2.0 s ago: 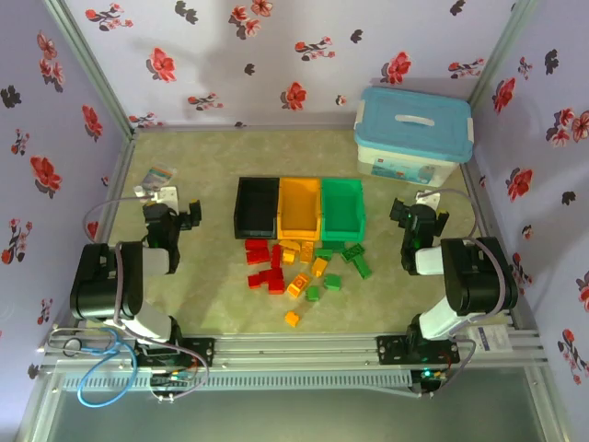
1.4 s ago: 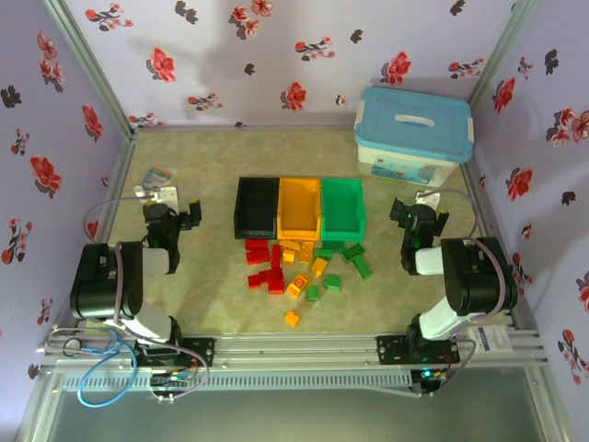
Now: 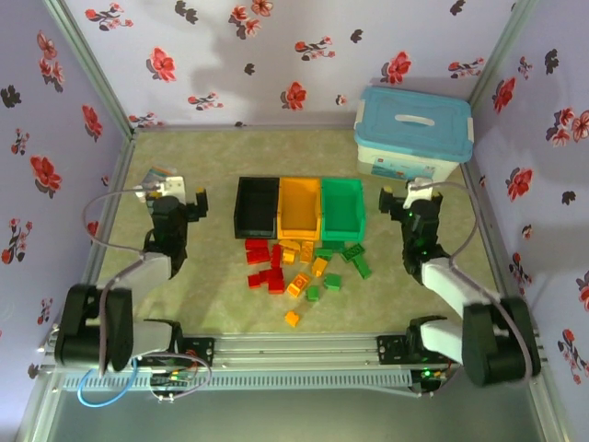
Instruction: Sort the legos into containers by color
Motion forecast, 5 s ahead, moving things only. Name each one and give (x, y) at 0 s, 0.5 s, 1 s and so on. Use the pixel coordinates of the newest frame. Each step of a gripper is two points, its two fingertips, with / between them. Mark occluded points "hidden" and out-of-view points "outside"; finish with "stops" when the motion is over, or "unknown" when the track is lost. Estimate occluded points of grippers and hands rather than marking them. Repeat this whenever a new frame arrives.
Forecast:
robot's left gripper: (161, 193)/(196, 190) (191, 210)/(222, 202) (232, 245)/(258, 243) (244, 273)/(267, 271) (237, 284)/(259, 281) (239, 286)/(261, 283) (241, 286)/(260, 284) (245, 283)/(261, 281) (248, 280)/(258, 280) (247, 272)/(257, 272) (246, 243)/(256, 242)
robot's right gripper: (392, 188)/(426, 191) (388, 200)/(417, 213) (375, 213)/(403, 222) (371, 218)/(398, 227) (370, 220)/(396, 229) (369, 223)/(395, 231) (368, 225)/(394, 233) stops

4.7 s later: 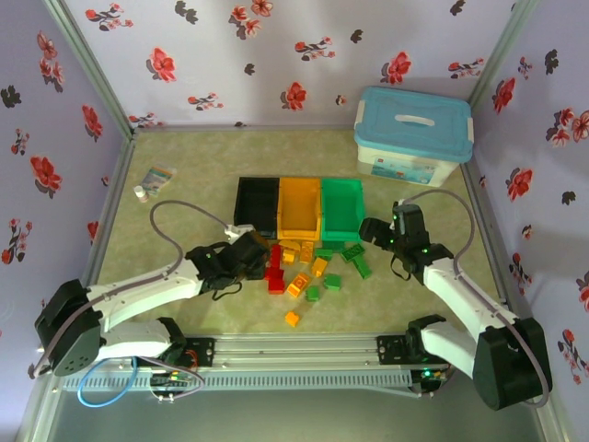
long red brick: hidden hidden (258, 256) (258, 256) (258, 256) (258, 256) (258, 256) hidden hidden (282, 265) (282, 265)
long red brick: (276, 256) (276, 256) (276, 256) (276, 256) (276, 256) (276, 256) (279, 258) (292, 265) (297, 266) stops
small yellow brick: (288, 256) (288, 256) (288, 256) (288, 256) (288, 256) (288, 256) (291, 257) (303, 262) (308, 266) stops
long green brick: (352, 252) (352, 252) (352, 252) (352, 252) (352, 252) (352, 252) hidden (333, 264) stops
robot's left gripper: (249, 262)/(259, 262) (245, 227)/(255, 226) (248, 213)/(257, 212) (251, 212)/(260, 211) (244, 211)/(269, 209) (236, 217)/(262, 213) (241, 250)/(265, 246) (264, 264)/(287, 262) (271, 262)/(293, 260) (260, 261)/(283, 258) (254, 271)/(277, 269)
robot's right gripper: (367, 226)/(392, 234) (365, 230)/(390, 239) (366, 231)/(391, 239) (365, 234)/(390, 242) (363, 236)/(388, 243) (354, 242)/(379, 249) (339, 251)/(363, 255) (314, 251)/(338, 253) (307, 248)/(329, 250) (314, 242)/(338, 243) (328, 255)/(348, 254)

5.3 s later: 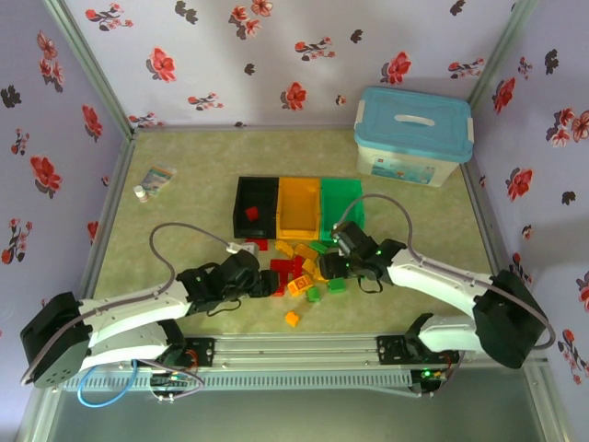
long red brick: (282, 265) (282, 265) (282, 265) (282, 265) (279, 264) (278, 264) (278, 264) (278, 264) (278, 264) (269, 259) (265, 256)
long red brick: (297, 266) (297, 266) (297, 266) (296, 265) (295, 264) (294, 264) (294, 264) (294, 264) (294, 264) (292, 258) (291, 255)
small green brick: (313, 294) (313, 294) hidden hidden hidden hidden hidden hidden (346, 212) stops
robot's left gripper: (254, 279)/(275, 279) (252, 287)/(272, 287) (251, 286)/(271, 287) (250, 287)/(270, 287) (253, 289)/(273, 291) (267, 298)/(288, 305) (280, 306)/(299, 315) (285, 313)/(302, 323) (288, 311)/(298, 318) (298, 238)/(307, 241) (298, 205)/(317, 210)
robot's right gripper: (326, 267)/(346, 263) (315, 289)/(333, 282) (307, 296)/(323, 290) (308, 298)/(316, 294) (314, 261)/(322, 258) (345, 218)/(355, 218) (332, 206)/(355, 206) (340, 211)/(363, 212) (347, 217)/(368, 219) (356, 236)/(377, 239) (357, 242)/(378, 244)

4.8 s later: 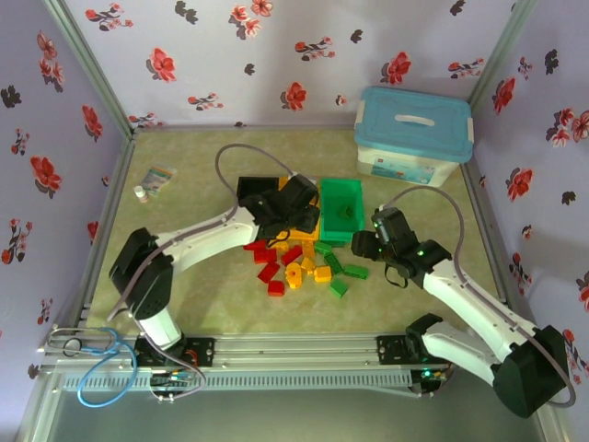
robot's left gripper: (303, 212)/(312, 214) (293, 207)/(314, 213) (259, 251)/(279, 254) (231, 274)/(249, 271) (229, 274)/(247, 272) (229, 276)/(248, 274) (232, 276)/(251, 274) (233, 276)/(252, 274) (234, 273)/(253, 272) (235, 272)/(253, 271) (230, 272)/(248, 270)
robot's right gripper: (358, 240)/(379, 243) (350, 248)/(372, 249) (315, 248)/(337, 242) (280, 252)/(301, 245) (281, 254)/(298, 249) (284, 260)/(302, 252) (289, 273)/(309, 265) (288, 282)/(305, 276) (292, 279)/(304, 276) (277, 249)/(290, 244) (260, 217)/(273, 212)

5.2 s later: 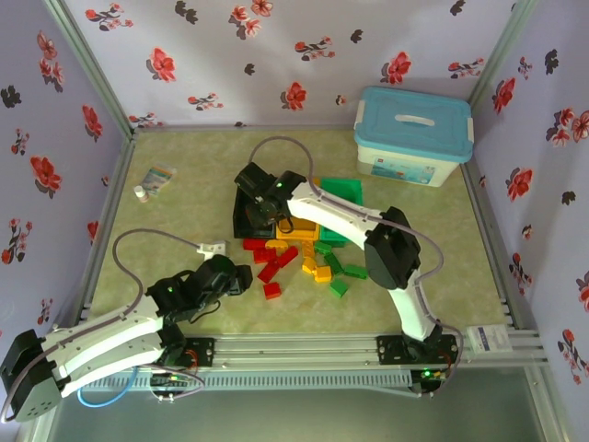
small red brick: (271, 290) (271, 290) (271, 290) (271, 290) hidden hidden hidden hidden (249, 221) stops
robot's left gripper: (229, 272)/(247, 270) (228, 273)/(246, 271) (234, 281)/(254, 280) (253, 282)/(274, 283) (270, 288)/(288, 290) (275, 274)/(289, 276) (252, 203)/(265, 202) (249, 194)/(272, 192) (217, 238)/(240, 234) (203, 250)/(227, 244) (201, 252)/(224, 245)
robot's right gripper: (259, 218)/(271, 214) (265, 211)/(277, 206) (296, 212)/(311, 209) (294, 203)/(320, 198) (307, 213)/(333, 208) (318, 219)/(344, 215) (332, 243)/(358, 241) (315, 250)/(341, 244) (263, 274)/(287, 256) (253, 278)/(277, 268) (259, 277)/(282, 270)

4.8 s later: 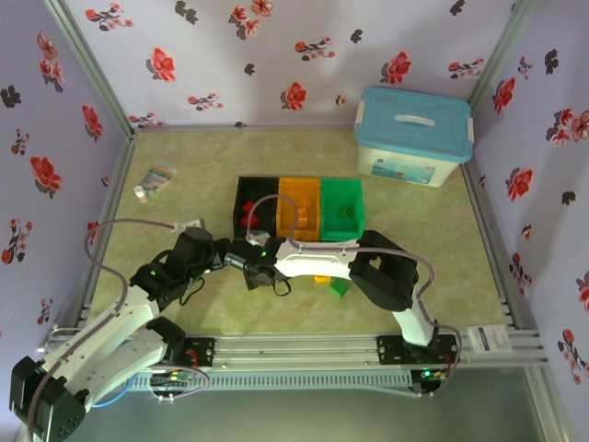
robot's left gripper: (202, 251)/(225, 244) (200, 252)/(223, 246) (198, 249)/(221, 243) (197, 255)/(219, 248) (213, 257)/(234, 252) (231, 254)/(250, 249) (239, 242)/(255, 237) (236, 248)/(250, 243) (219, 260)/(237, 254) (234, 244)/(252, 240) (234, 246)/(252, 242)
robot's right gripper: (258, 277)/(281, 270) (260, 276)/(279, 270) (250, 253)/(270, 246) (246, 203)/(265, 197) (250, 208)/(278, 197) (283, 206)/(313, 198) (304, 214)/(332, 209) (308, 215)/(337, 212) (308, 219)/(336, 216) (311, 220)/(339, 218) (314, 222)/(342, 220)

